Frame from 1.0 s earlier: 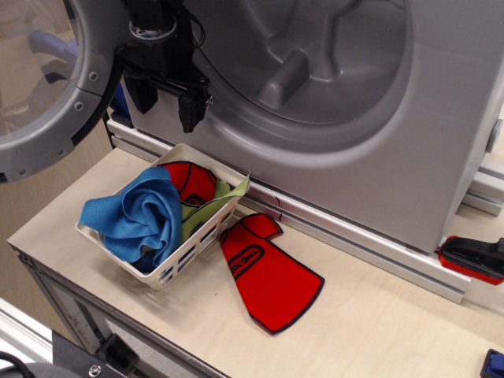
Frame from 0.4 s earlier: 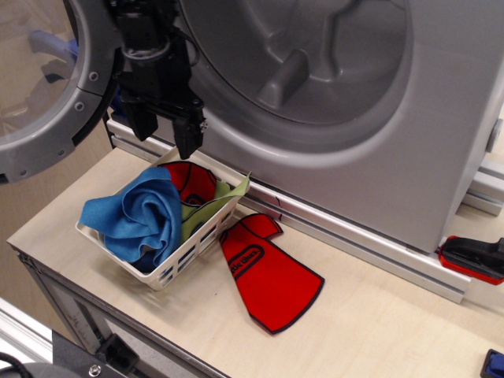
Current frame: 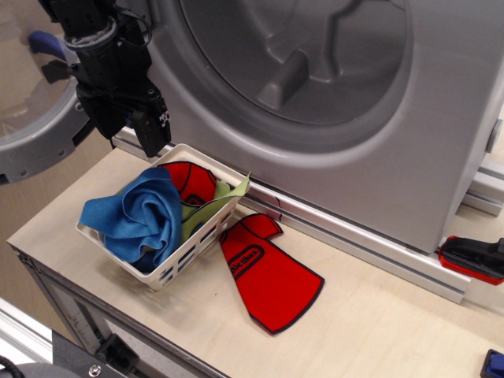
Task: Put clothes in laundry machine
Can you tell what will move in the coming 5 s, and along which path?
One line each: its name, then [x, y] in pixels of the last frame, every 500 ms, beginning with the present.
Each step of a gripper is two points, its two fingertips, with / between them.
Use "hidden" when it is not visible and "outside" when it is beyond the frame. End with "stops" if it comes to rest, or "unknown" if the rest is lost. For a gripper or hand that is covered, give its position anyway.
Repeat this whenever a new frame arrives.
blue cloth: [140, 216] [140, 216] [139, 216] [137, 213] [134, 205] [142, 167] [166, 134] [233, 95] [306, 65] [318, 64] [316, 67]
black robot gripper: [109, 137]/[152, 155] [113, 165]/[163, 177] [114, 183]/[165, 187] [125, 183]/[161, 187] [133, 162]/[144, 167] [144, 124]/[155, 127] [166, 90]/[177, 94] [231, 45]/[242, 48] [295, 17]/[305, 20] [316, 24]/[330, 27] [309, 33]/[339, 39]

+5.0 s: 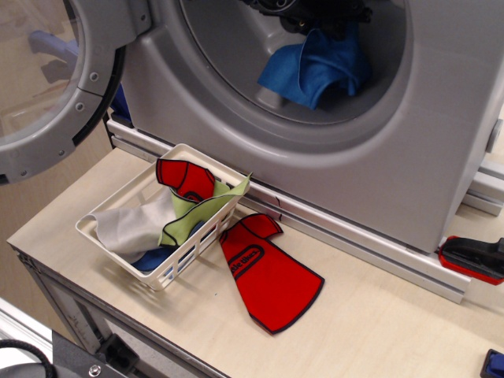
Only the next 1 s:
blue cloth: [316, 67] [312, 80] [312, 81]
black robot gripper: [309, 33]/[339, 39] [271, 53]/[317, 61] [222, 68]/[272, 80]

